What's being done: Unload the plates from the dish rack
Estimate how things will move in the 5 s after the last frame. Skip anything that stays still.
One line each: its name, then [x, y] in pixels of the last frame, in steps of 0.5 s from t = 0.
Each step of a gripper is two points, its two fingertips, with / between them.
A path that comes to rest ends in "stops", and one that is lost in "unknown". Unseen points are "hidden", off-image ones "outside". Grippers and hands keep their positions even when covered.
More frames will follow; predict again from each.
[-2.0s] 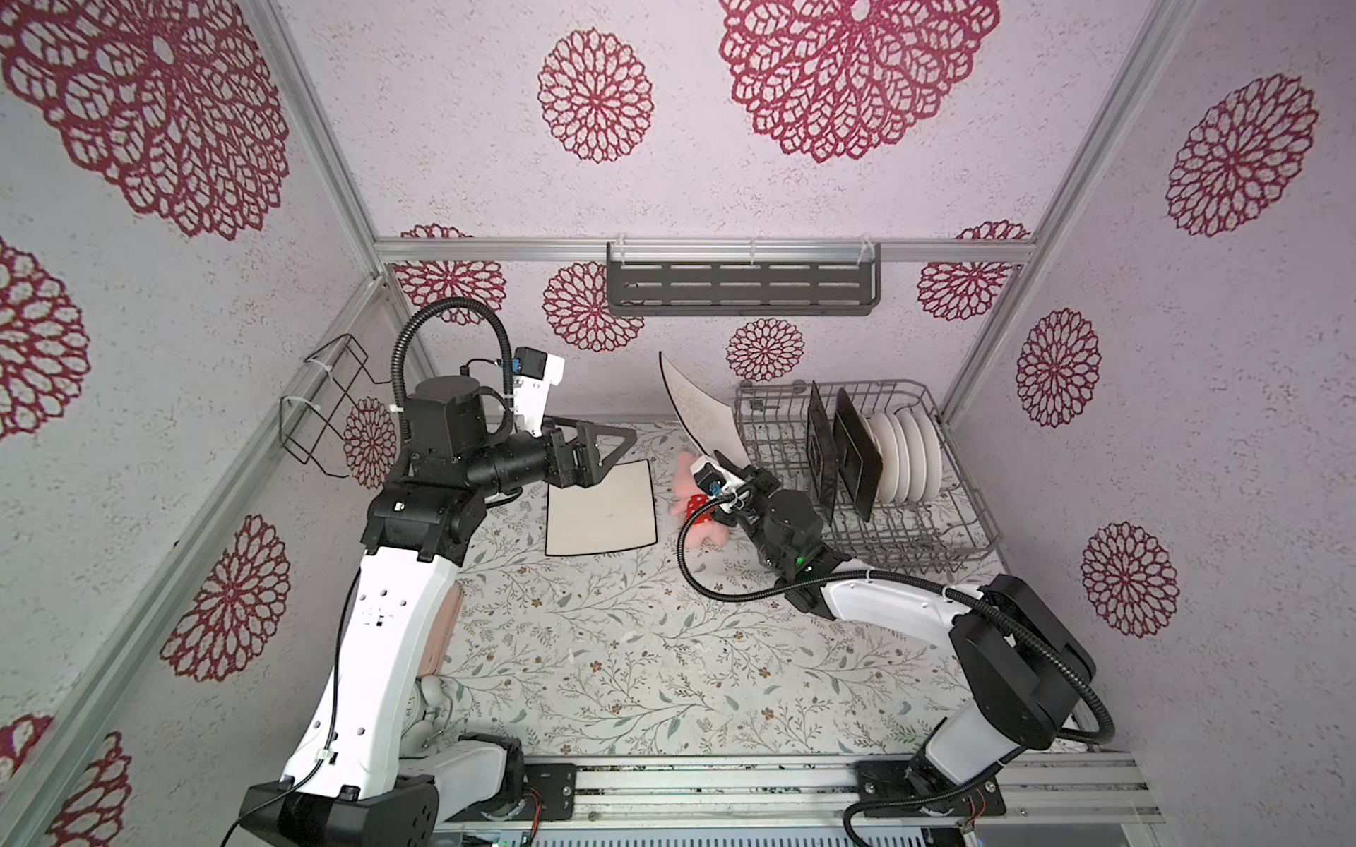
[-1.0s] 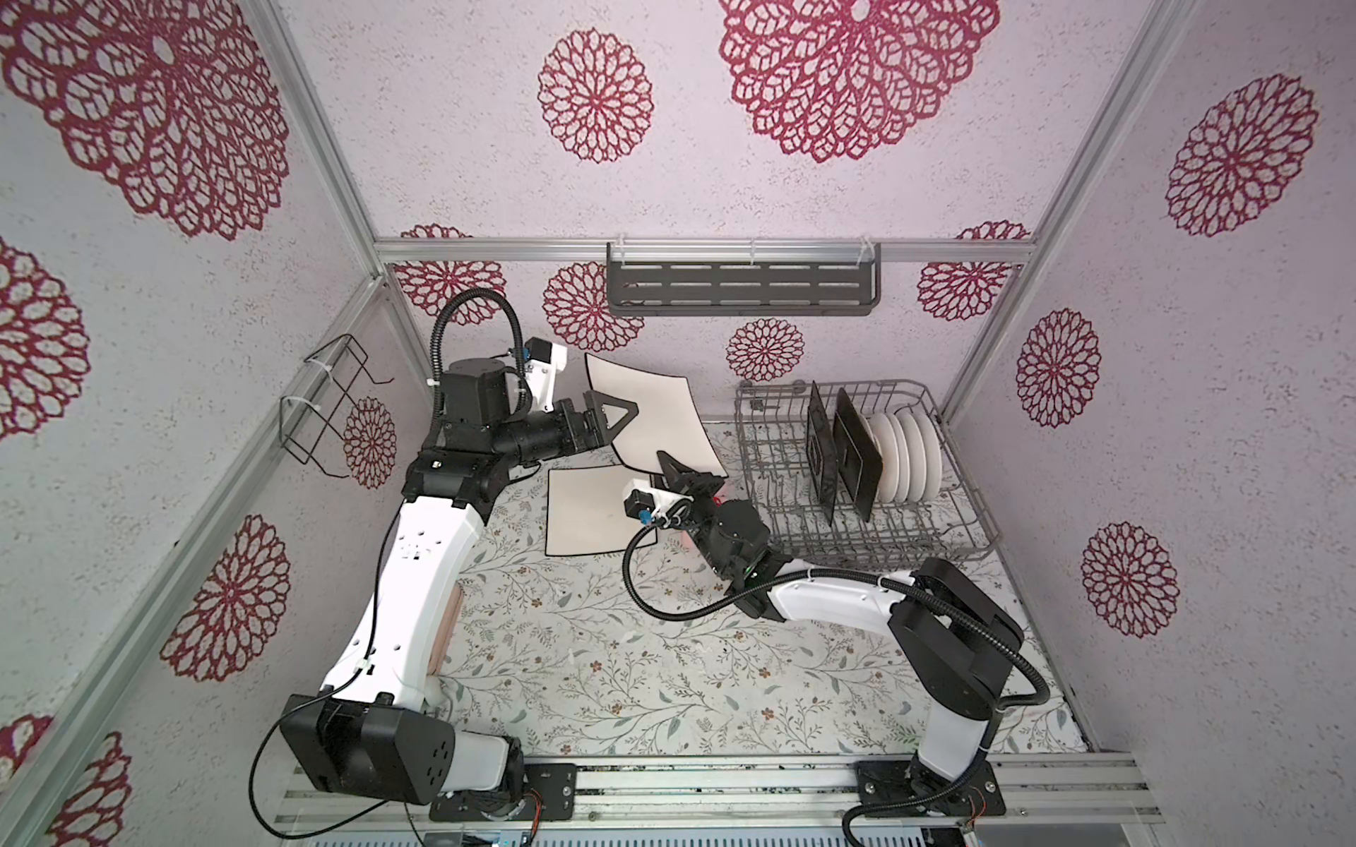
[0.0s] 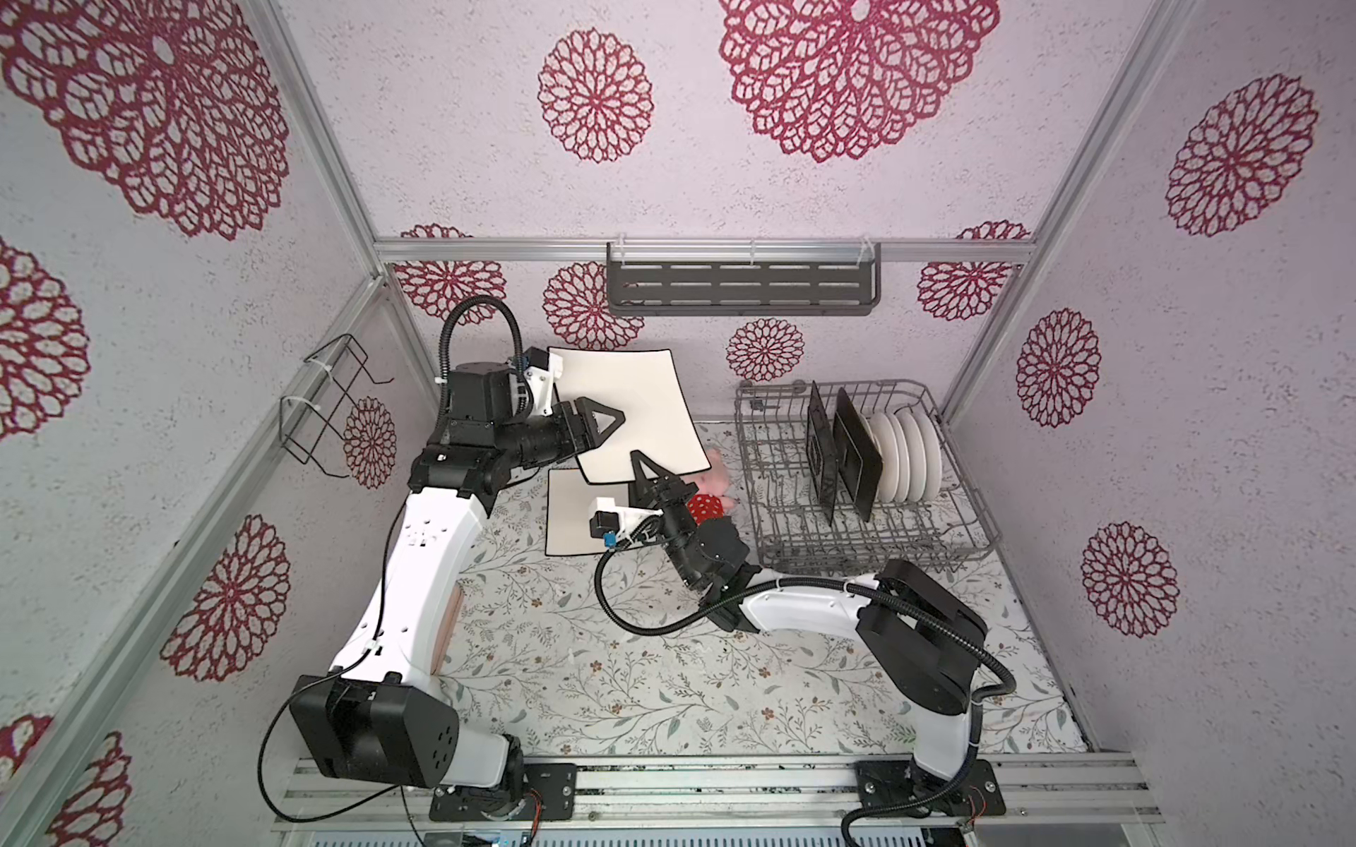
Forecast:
white square plate: [629, 415] [632, 411] [633, 414] [624, 421] [597, 438] [591, 449] [591, 462] [589, 472] [590, 479] [591, 487] [588, 493]
robot's left gripper: [599, 428]/[623, 417] [603, 425]/[609, 422] [601, 427]/[606, 423] [595, 432]/[599, 429] [561, 449]/[566, 445] [563, 459]/[567, 455] [562, 470]/[566, 467] [562, 476]/[566, 473] [564, 486]/[568, 482] [564, 492]/[568, 489] [562, 497]/[565, 494]
robot's right gripper: [629, 458]/[633, 453] [632, 455]/[635, 450] [630, 458]/[633, 454] [622, 468]/[634, 452] [633, 496]/[666, 452] [675, 454]/[706, 415] [674, 452]/[696, 429] [672, 454]/[690, 435] stops

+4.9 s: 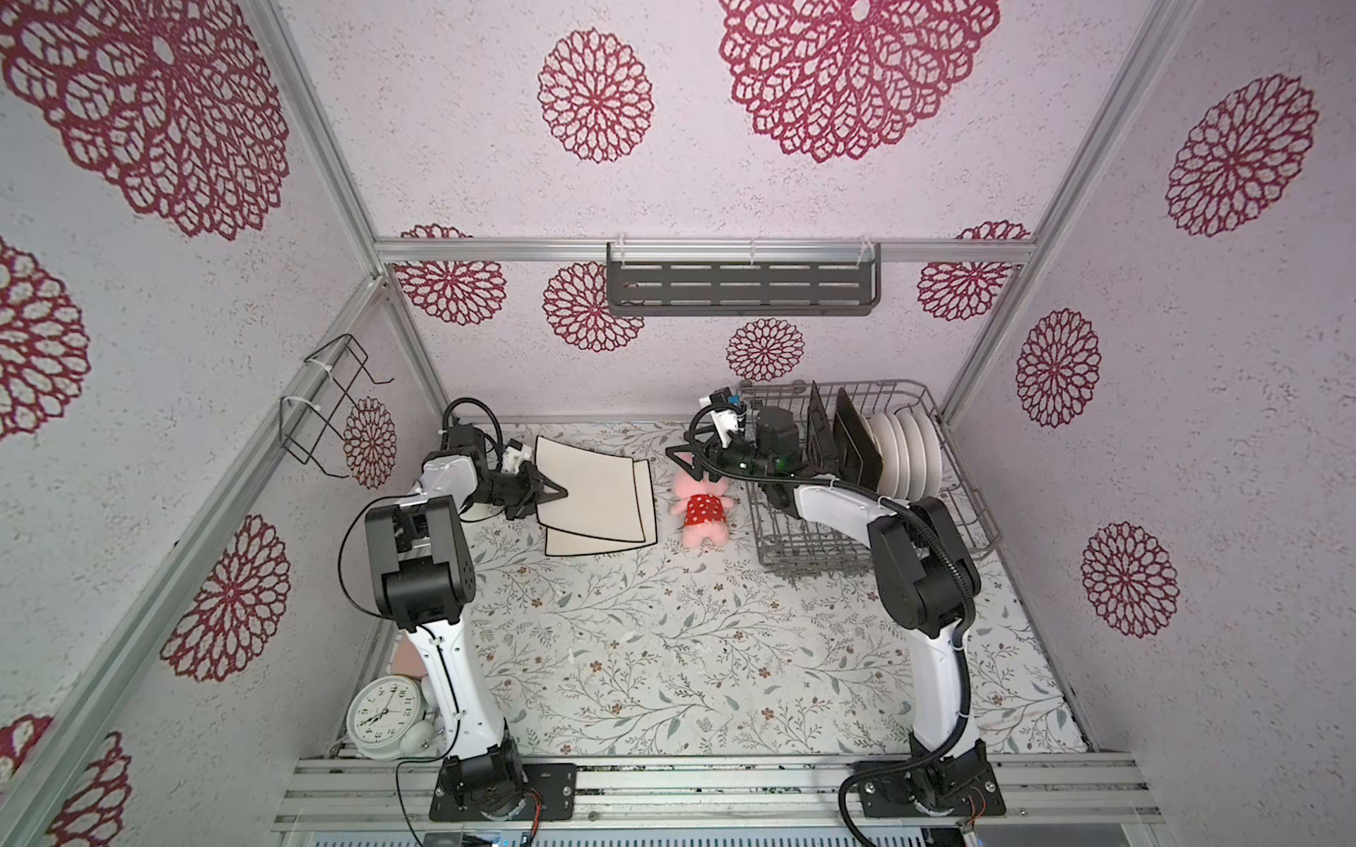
robot's left gripper: [563, 496]/[566, 492] [560, 506]/[565, 501] [558, 509]/[563, 503] [555, 514]/[563, 506] [552, 517]/[563, 508] stops

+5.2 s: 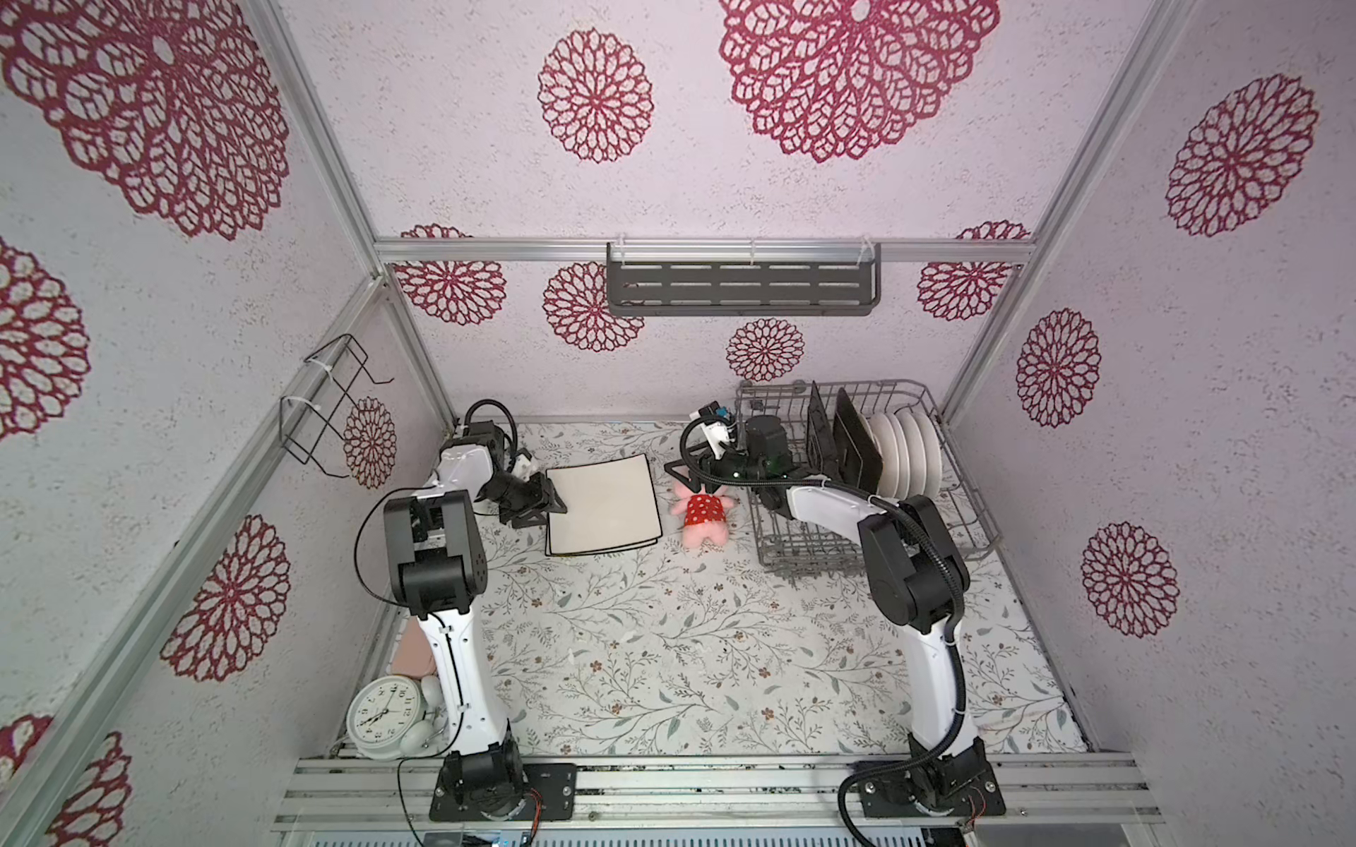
robot's left gripper: [544, 521]/[564, 510] [534, 517]/[560, 505] [527, 506]/[555, 495] [529, 487]/[559, 479] [528, 482]/[559, 474] [527, 482]/[559, 474] [527, 482]/[559, 474] [541, 465]/[573, 460] [551, 450]/[587, 448] [559, 447]/[595, 448] [561, 450]/[598, 452]
robot's right gripper: [665, 466]/[682, 452] [633, 459]/[651, 451] [638, 491]/[658, 488] [640, 504]/[662, 500] [639, 513]/[659, 509] [640, 519]/[655, 516] [645, 522]/[669, 516] [668, 450]/[702, 434] [731, 430]/[777, 408] [825, 453]/[877, 443] [829, 463]/[876, 458]

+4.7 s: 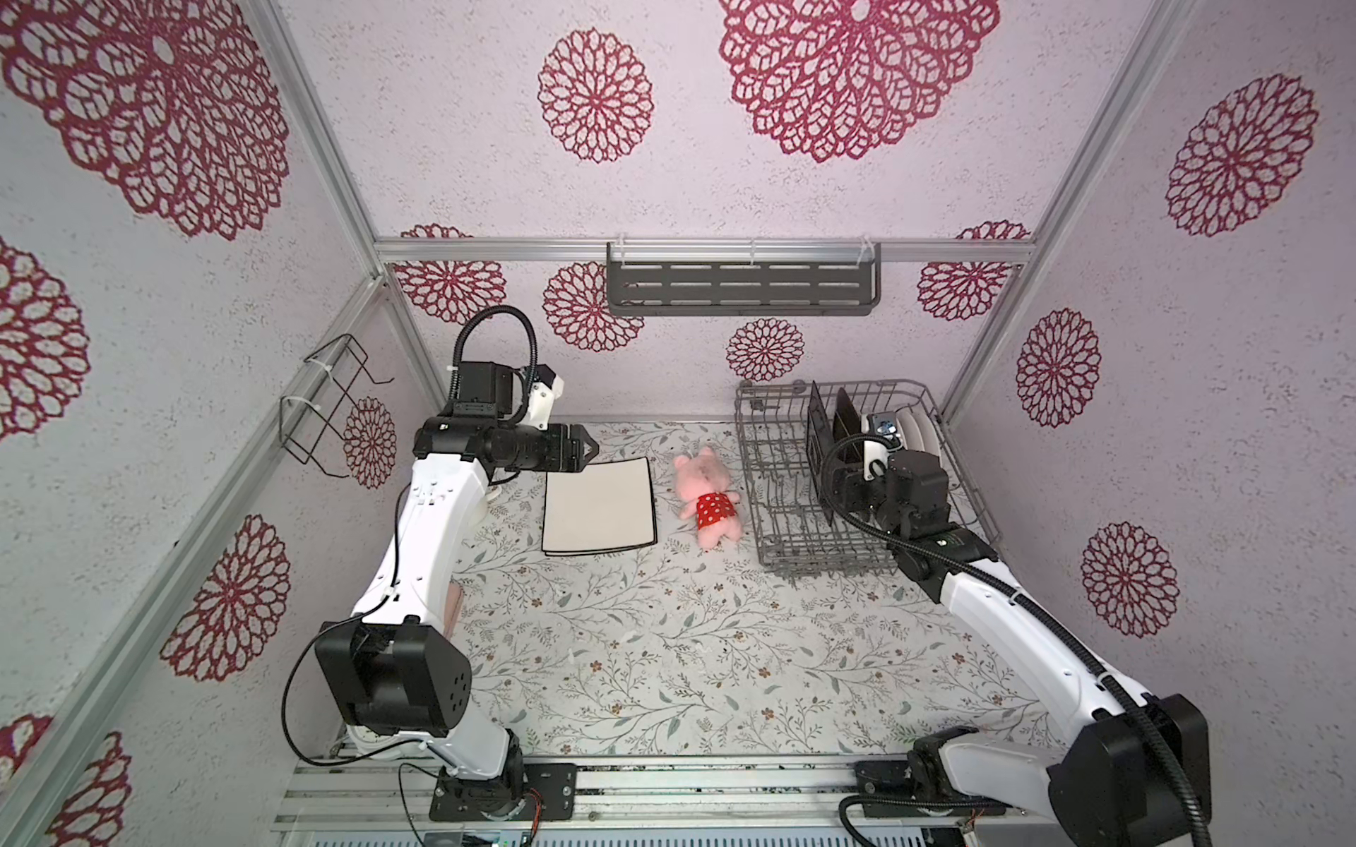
robot's left gripper: [559, 449]/[597, 449] [559, 453]/[598, 455] [556, 449]/[598, 457] [558, 447]/[600, 458] [567, 455]/[610, 469] stops
robot's right gripper: [832, 461]/[882, 454] [820, 470]/[865, 464] [810, 476]/[853, 469] [808, 479]/[847, 472] [805, 474]/[841, 468] [810, 472]/[830, 468] [815, 470]/[824, 468] [821, 468]/[828, 466] [821, 467]/[828, 465] [819, 462]/[826, 460] [817, 453]/[824, 451]

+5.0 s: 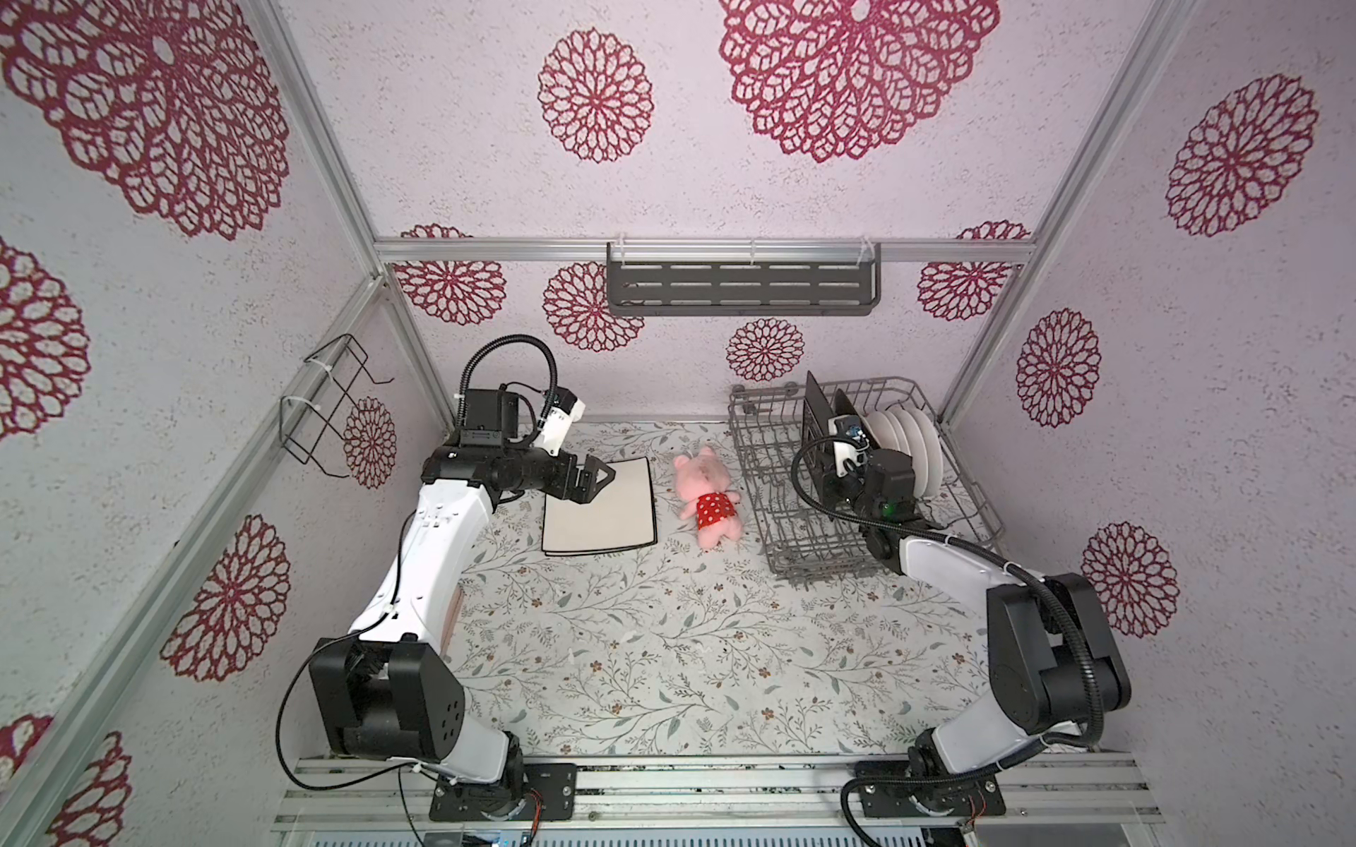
floral square plate: [818, 436] [780, 445] [714, 430] [686, 434] [658, 439] [636, 443] [631, 449] [623, 447] [619, 449] [617, 451] [583, 457]
robot's left gripper: [571, 459]/[613, 475] [575, 450]/[616, 464] [586, 429]/[623, 435] [594, 442]/[626, 436] [589, 455]/[623, 448] [595, 458]/[617, 453] [598, 461]/[605, 457] [589, 459]/[596, 455] [584, 457]/[591, 453] [583, 455]/[588, 452] [556, 460]/[562, 457]
robot's right gripper: [817, 453]/[824, 451] [781, 461]/[788, 457] [729, 466]/[735, 460] [670, 481]/[674, 474] [631, 490]/[632, 484] [625, 481]/[626, 475] [619, 487]/[620, 481] [612, 482]/[613, 477] [608, 482]/[610, 477] [605, 491]/[614, 469] [635, 502]/[658, 463]

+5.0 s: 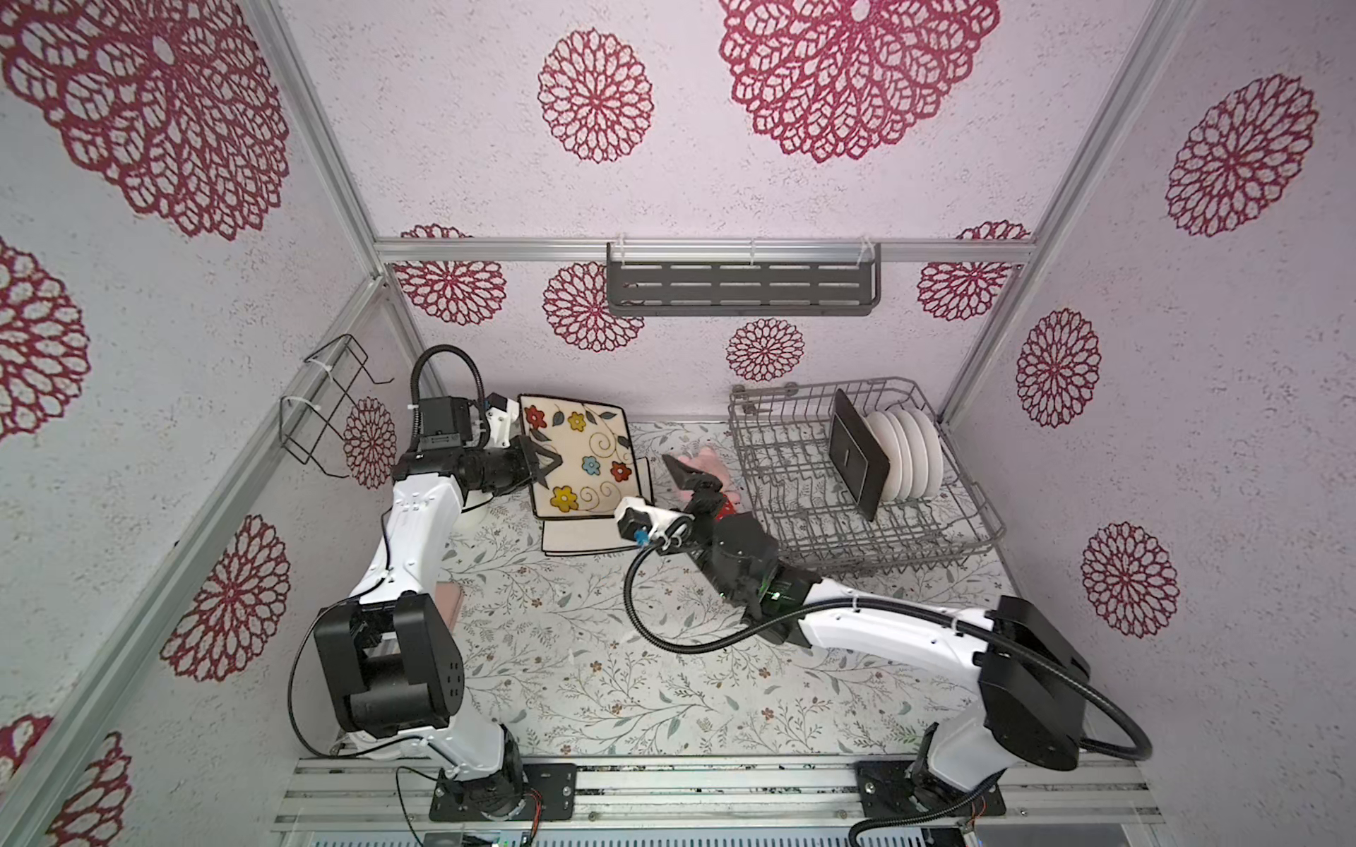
floral square plate: [581, 457] [579, 468] [583, 476] [585, 481] [585, 486] [585, 491] [583, 495] [583, 501] [583, 506] [591, 506] [597, 506]
robot's left gripper: [555, 461]/[560, 458] [552, 470]/[557, 468] [557, 476]/[562, 473] [561, 483]/[565, 480] [560, 487]/[564, 484] [559, 493]/[562, 490] [557, 497]/[562, 493] [550, 511]/[561, 503] stops
robot's right gripper: [641, 496]/[666, 457] [696, 476]/[733, 440] [716, 467]/[753, 440] stops

